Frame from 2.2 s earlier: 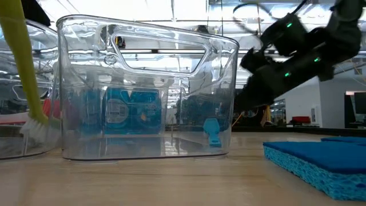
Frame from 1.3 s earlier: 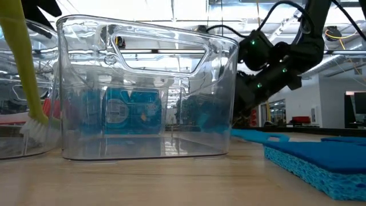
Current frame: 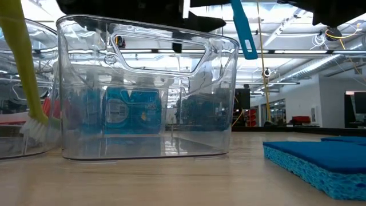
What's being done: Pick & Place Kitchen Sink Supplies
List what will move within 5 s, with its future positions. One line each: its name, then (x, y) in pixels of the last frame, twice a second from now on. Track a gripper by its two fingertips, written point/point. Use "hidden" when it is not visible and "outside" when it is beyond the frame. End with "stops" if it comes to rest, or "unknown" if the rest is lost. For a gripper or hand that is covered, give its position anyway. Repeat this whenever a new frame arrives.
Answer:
blue dish brush: (241, 22) (246, 29) (243, 24) (241, 20) (239, 20) (207, 18) (146, 14) hidden (31, 85) (29, 87) (27, 88)
robot's left gripper: (224, 18)/outside (226, 27)/(232, 7) (221, 12)/outside (222, 9)/outside (234, 5)/outside outside outside (32, 11)/(33, 8) (25, 40)/(33, 24) outside outside

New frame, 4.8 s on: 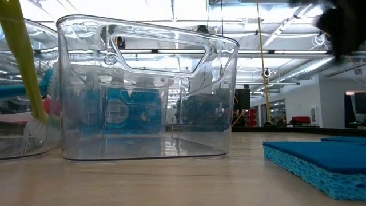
blue dish brush: (27, 88) (27, 88) (27, 88) (27, 88) (20, 93) (10, 101) hidden hidden hidden hidden hidden
blue sponge: hidden hidden hidden hidden hidden (256, 8) (185, 25) (167, 31) (177, 112) (175, 139) (174, 139)
robot's right gripper: (346, 51)/(333, 59) outside outside outside outside outside (153, 6)/(154, 16) outside outside (352, 59)/(354, 89) outside

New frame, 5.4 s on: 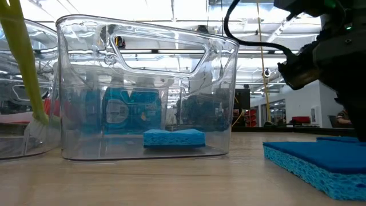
blue sponge: (345, 142) (345, 140) (343, 138) (341, 140) (340, 141) (341, 141) (342, 141) (346, 141) (349, 140) (311, 98) (248, 29)
robot's right gripper: outside (365, 120)/outside (360, 146)/outside (355, 133)/outside (334, 140)/(362, 142) (341, 146)/(362, 147) outside (358, 149)/outside outside (364, 156)/(363, 155) (234, 41)/(234, 44)

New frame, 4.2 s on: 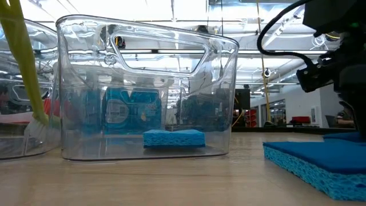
blue sponge: (348, 140) (286, 70) (223, 1) (182, 32) (163, 34) (143, 35) (131, 95) (129, 131) stops
robot's right gripper: outside (324, 137)/(324, 137) outside (168, 23)/(169, 30) (166, 6)/(166, 26) outside/(149, 19) (139, 8)/(153, 37) outside outside outside outside

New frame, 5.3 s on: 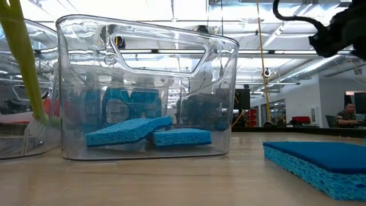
blue sponge: (364, 142) hidden hidden (348, 142) (347, 142) (346, 142) (345, 142) (344, 140) (269, 7) (175, 20) (151, 64)
robot's right gripper: outside outside outside outside outside outside outside outside (259, 8)/(259, 8) (176, 6)/(176, 8) (155, 4)/(154, 25)

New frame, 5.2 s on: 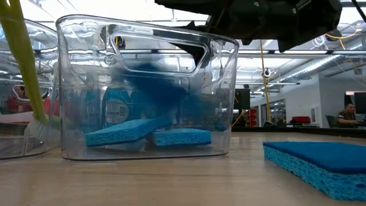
blue sponge: (129, 131) (119, 136) stops
blue sponge: (152, 90) (156, 124) stops
blue sponge: (326, 166) (326, 166) (326, 166) (321, 162) (321, 155) (329, 146) (328, 145) (344, 143) hidden hidden (285, 138)
robot's right gripper: outside/(154, 28) outside outside/(273, 22) (358, 127)/(317, 137) (327, 164)/(312, 159) (315, 114)/(307, 114) (307, 100)/(302, 111) outside outside outside (289, 134)/(285, 135)

